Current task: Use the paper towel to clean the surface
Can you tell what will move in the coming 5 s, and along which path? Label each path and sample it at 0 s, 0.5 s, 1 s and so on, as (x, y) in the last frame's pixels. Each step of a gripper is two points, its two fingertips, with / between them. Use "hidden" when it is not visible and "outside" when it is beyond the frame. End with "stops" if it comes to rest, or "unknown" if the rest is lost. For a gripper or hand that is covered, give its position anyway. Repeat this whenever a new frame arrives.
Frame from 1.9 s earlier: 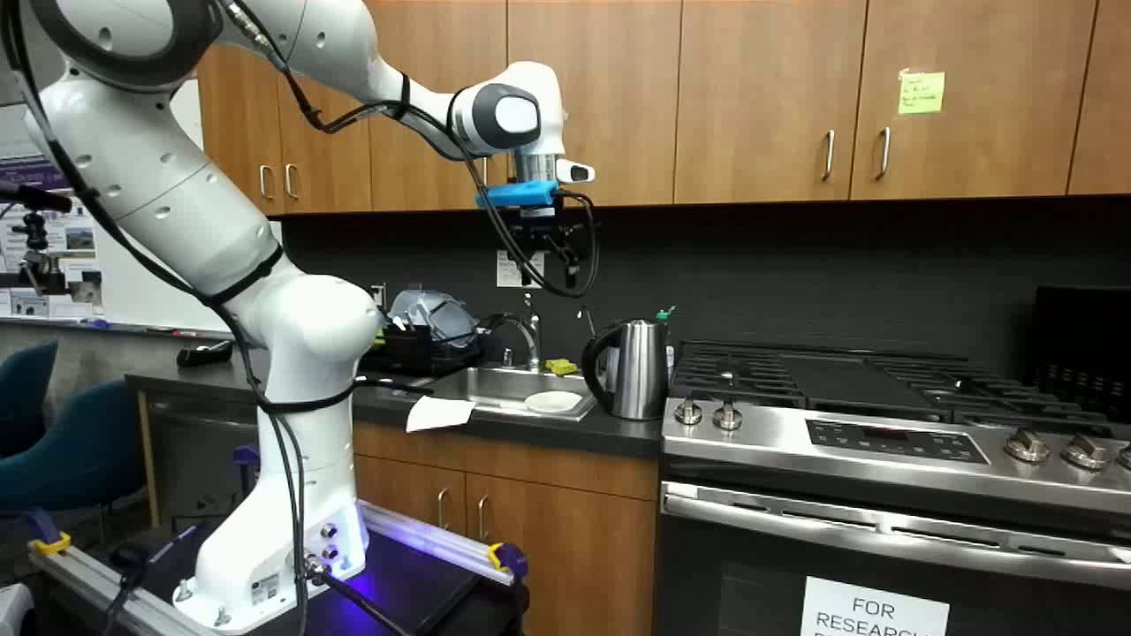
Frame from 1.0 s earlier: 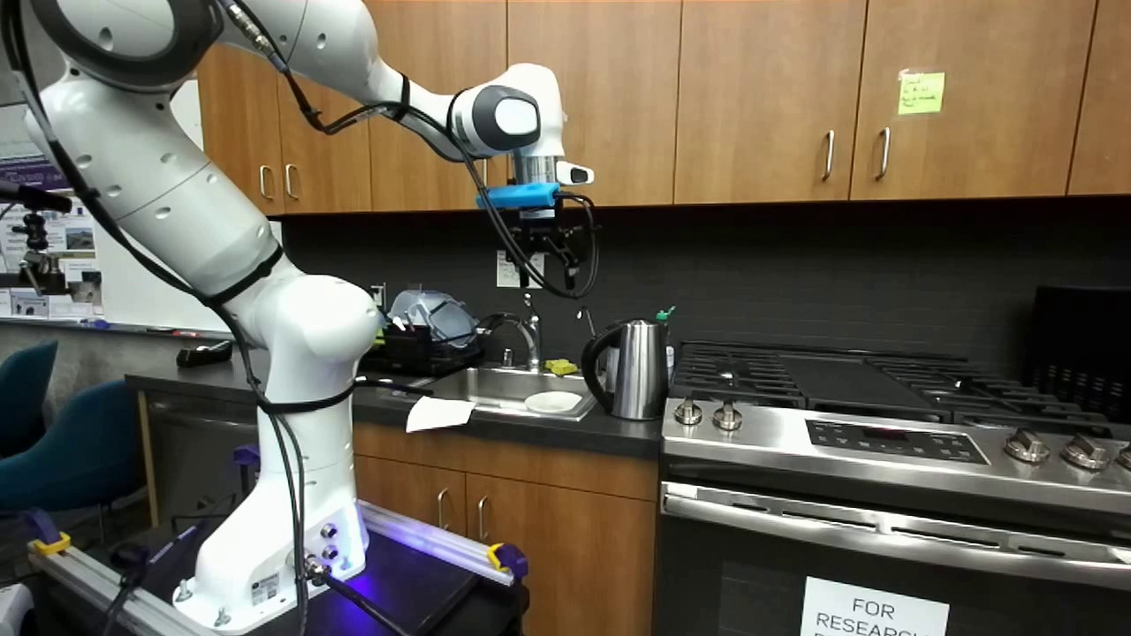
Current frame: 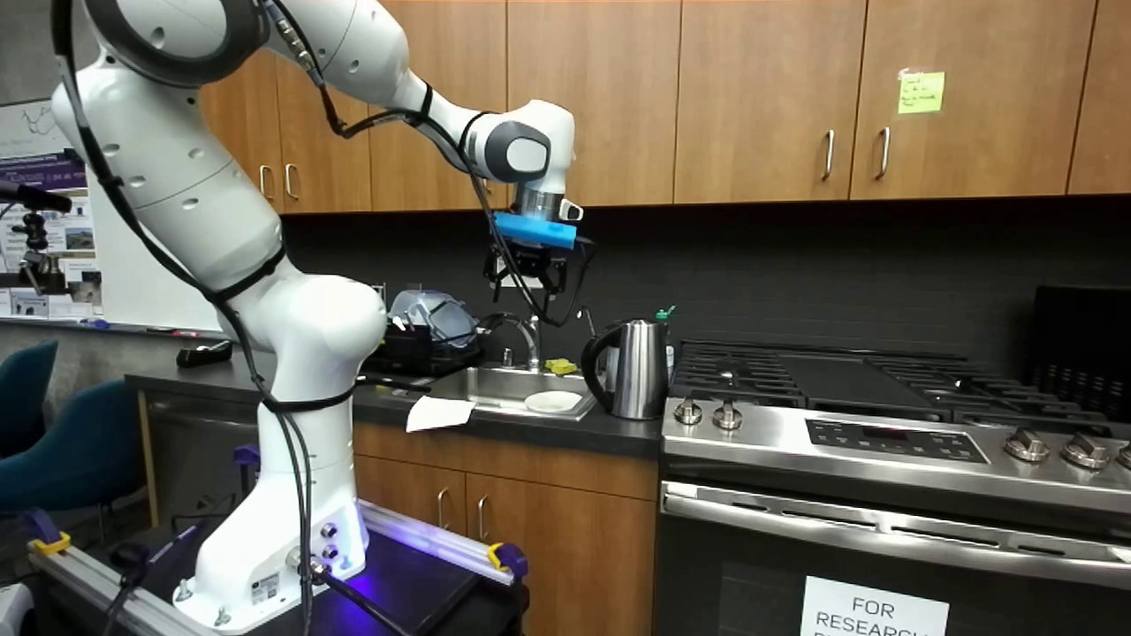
gripper: (544, 311)/(499, 302) (511, 328)/(474, 310) (486, 347)/(454, 327) (473, 360)/(441, 340) (462, 383)/(431, 365) (462, 389)/(430, 379) (459, 386)/(427, 379) (468, 387)/(436, 383) (474, 396)/(441, 393) (465, 401)/(432, 398) (462, 410)/(430, 406)

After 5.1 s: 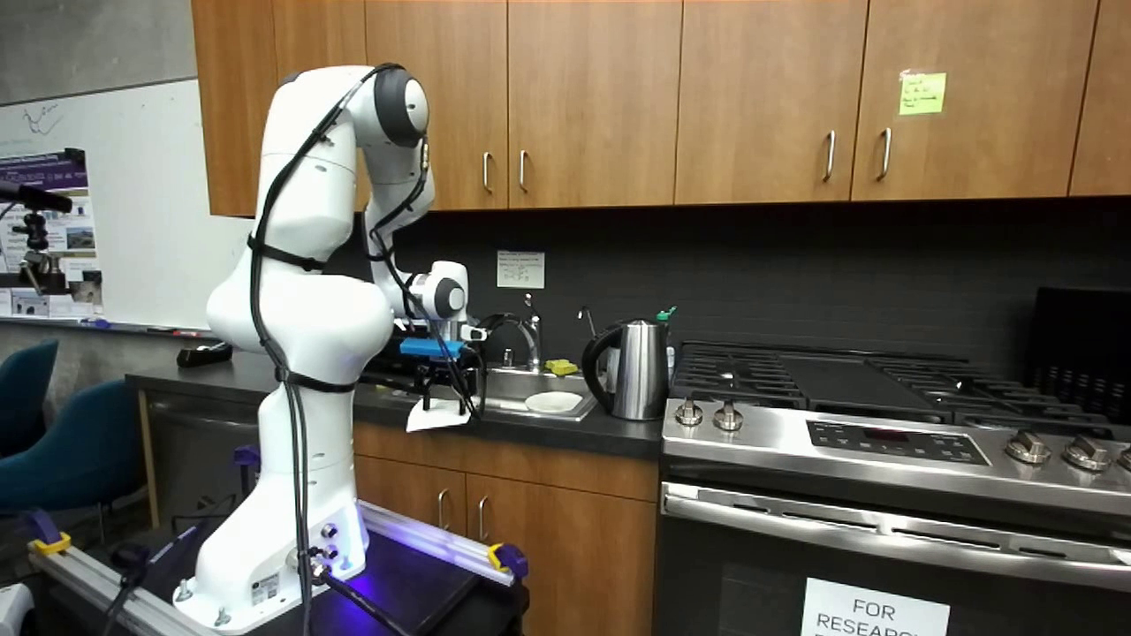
white paper towel: (438, 413) (440, 413) (446, 410) (450, 410) (461, 411) (479, 414) (495, 417) (505, 420) (511, 431) (517, 423) (525, 404)
gripper: (462, 411)/(429, 407) (462, 413)/(432, 409) (458, 411)/(445, 409) (455, 410)/(454, 410) (468, 412)/(468, 412) (484, 415)/(484, 415) (498, 419)/(497, 419) (503, 423)/(502, 423) (516, 438)/(515, 437) (521, 429)/(521, 429) (525, 406)/(525, 406)

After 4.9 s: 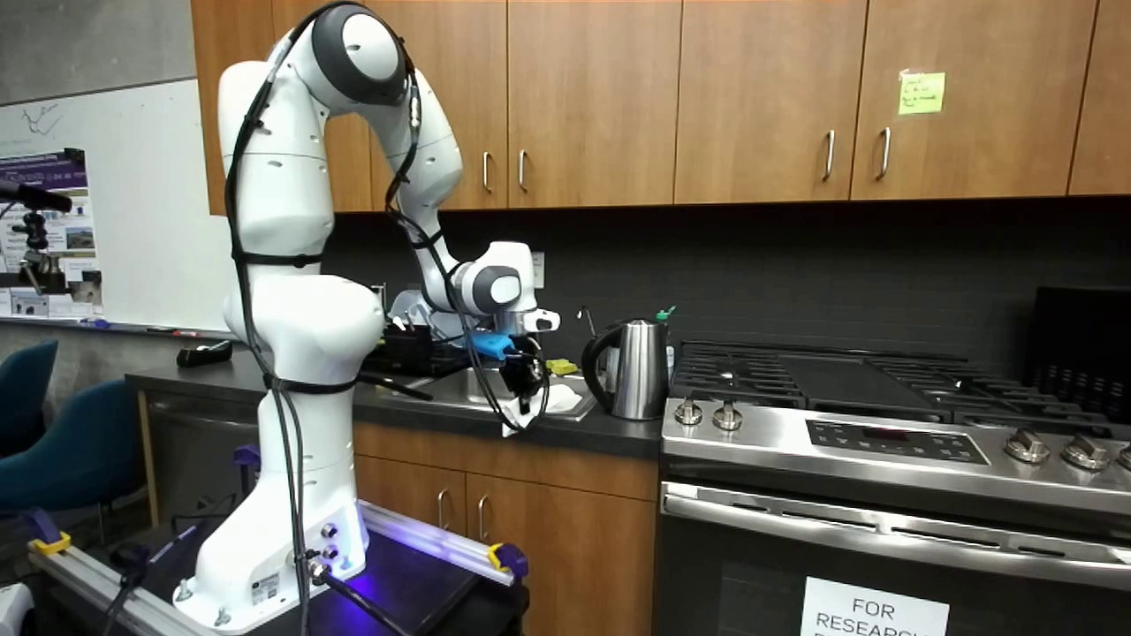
white paper towel: (525, 408) (526, 394) (521, 394) (520, 398) (519, 400) (514, 406) (509, 407) (504, 408) (497, 407) (486, 406) (470, 405)
gripper: (525, 412)/(525, 412) (523, 395)/(522, 395) (518, 395)/(518, 395) (514, 401)/(513, 401) (513, 405)/(513, 404) (511, 410)/(511, 410) (508, 412)/(508, 412) (505, 410)/(504, 410) (499, 410)/(499, 410) (487, 409)/(487, 409) (470, 408)/(469, 407)

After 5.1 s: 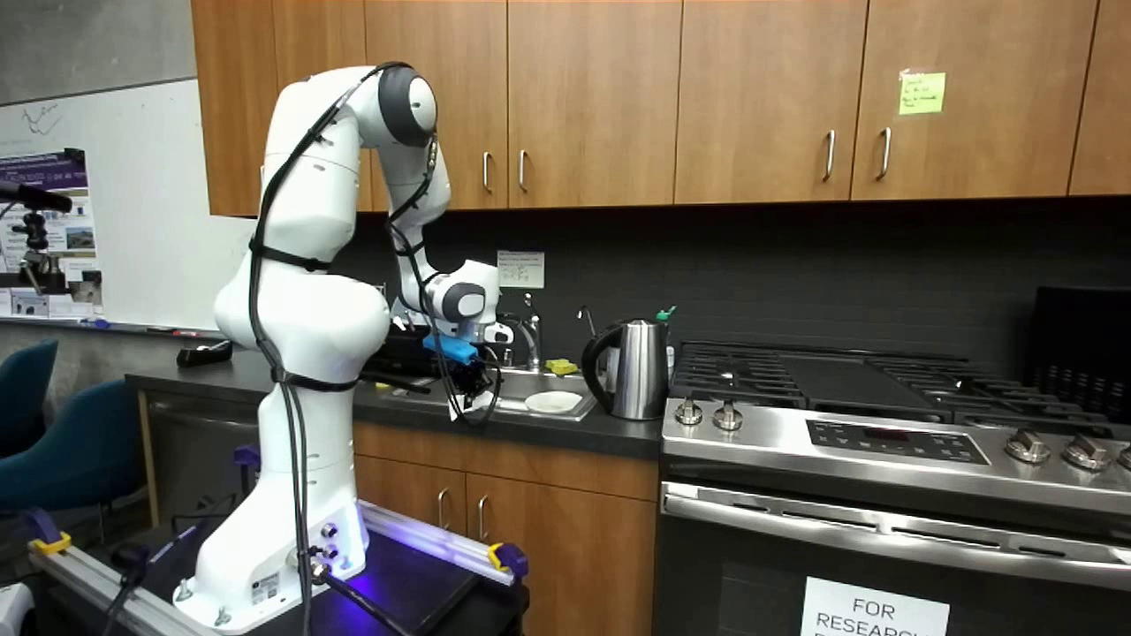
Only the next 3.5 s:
white paper towel: (468, 405) (466, 405) (484, 406) (497, 405) (511, 403) (503, 397) (487, 395) (479, 397)
gripper: (467, 407)/(467, 407) (463, 407)/(462, 407) (485, 411)/(484, 411) (508, 418)/(508, 418) (512, 414)/(511, 414) (498, 399)/(498, 399) (480, 401)/(479, 400) (472, 400)/(472, 400)

